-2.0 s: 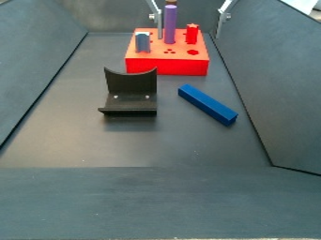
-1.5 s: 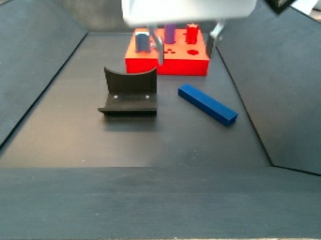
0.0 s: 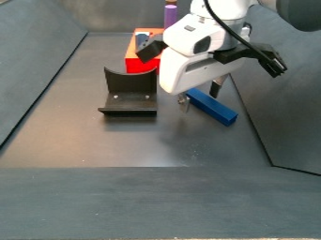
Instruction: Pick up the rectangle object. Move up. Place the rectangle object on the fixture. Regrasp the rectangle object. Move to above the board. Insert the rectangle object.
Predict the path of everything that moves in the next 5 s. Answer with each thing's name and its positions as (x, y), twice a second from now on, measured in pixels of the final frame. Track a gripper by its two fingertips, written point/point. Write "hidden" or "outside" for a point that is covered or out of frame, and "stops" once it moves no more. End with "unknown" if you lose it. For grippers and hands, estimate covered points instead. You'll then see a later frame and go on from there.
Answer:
blue rectangular block: (208, 105) (208, 105) (208, 106) (207, 105) (207, 99) (209, 88) (214, 67) (221, 41) (211, 31) (186, 34) (162, 37)
gripper: (186, 110)/(212, 97) (193, 114)/(217, 101) (201, 111)/(212, 105) (200, 111)/(211, 105) (199, 108)/(210, 103) (202, 92)/(214, 87) (205, 74)/(218, 69) (211, 46)/(225, 42) (198, 36)/(215, 35) (172, 38)/(190, 38) (150, 40)/(169, 41)

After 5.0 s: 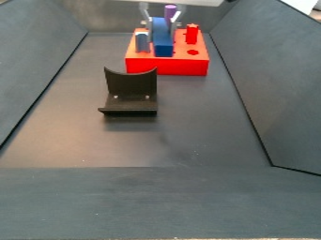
blue rectangular block: (162, 37) (140, 25) (128, 21) (129, 23) (130, 47) (130, 61) (129, 70) (128, 77) stops
gripper: (150, 40)/(169, 41) (130, 28)/(149, 29) (117, 24)/(137, 25) (119, 21)/(138, 22) (121, 44)/(138, 44) (121, 78)/(137, 77) (121, 81)/(137, 81) (108, 68)/(145, 68) (103, 40)/(144, 40) (100, 5)/(142, 4) outside

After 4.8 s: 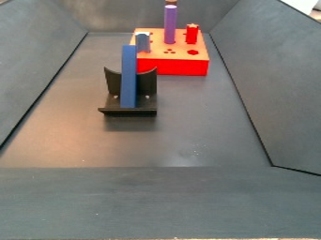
blue rectangular block: (128, 77) (128, 77) (128, 77) (128, 77) (128, 77) (128, 77) (128, 77) (128, 77) (128, 77) (126, 68) (118, 42)
gripper: outside outside outside outside outside outside outside (110, 29)/(149, 26) (113, 55)/(149, 52) (122, 61)/(138, 60) (110, 28)/(128, 28)

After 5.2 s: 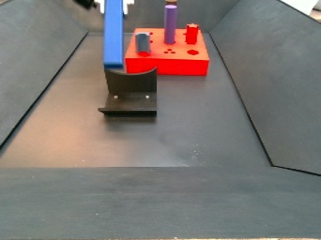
blue rectangular block: (114, 30) (136, 7) hidden hidden hidden hidden hidden (150, 0) (148, 2) (146, 5) (143, 9)
gripper: (106, 15)/(126, 16) outside outside outside outside outside outside outside outside outside outside

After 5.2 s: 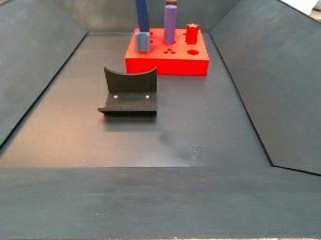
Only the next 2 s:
blue rectangular block: (142, 10) (142, 10) (144, 11) (146, 17) (147, 22)
gripper: outside outside outside (139, 1)/(151, 0) (141, 8)/(153, 8)

